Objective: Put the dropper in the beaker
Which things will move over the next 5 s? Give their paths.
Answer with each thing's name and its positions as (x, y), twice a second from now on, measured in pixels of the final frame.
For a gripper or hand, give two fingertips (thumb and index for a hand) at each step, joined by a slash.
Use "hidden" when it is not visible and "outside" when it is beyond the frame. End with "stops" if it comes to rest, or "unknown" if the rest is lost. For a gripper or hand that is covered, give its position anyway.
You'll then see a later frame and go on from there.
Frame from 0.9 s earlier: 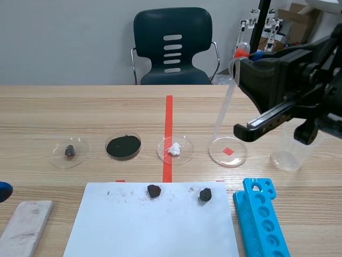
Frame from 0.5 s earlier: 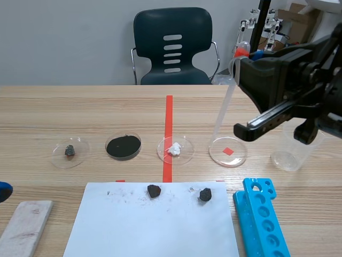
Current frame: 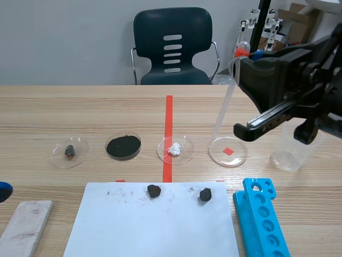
clear plastic dropper with red band: (229, 94) (243, 80) (283, 83) (316, 83) (326, 92) (332, 102) (321, 117) (297, 128) (286, 132) (296, 132) (299, 132)
right robot hand: (250, 57)/(234, 65) (266, 42)/(250, 50) (306, 51)/(291, 57) (337, 54)/(325, 58) (341, 66)/(334, 70) (341, 79)/(341, 83) (337, 96)/(331, 99) (310, 109)/(302, 111) (297, 114)/(288, 117) (303, 114)/(280, 119) (308, 115)/(276, 121)
robot's right gripper: (237, 63)/(239, 62) (253, 48)/(254, 47) (296, 56)/(297, 56) (332, 51)/(333, 51) (339, 66)/(341, 66) outside (334, 99)/(335, 99) (300, 110)/(301, 110) (294, 113)/(295, 113) (279, 115)/(310, 110) (278, 119)/(310, 113)

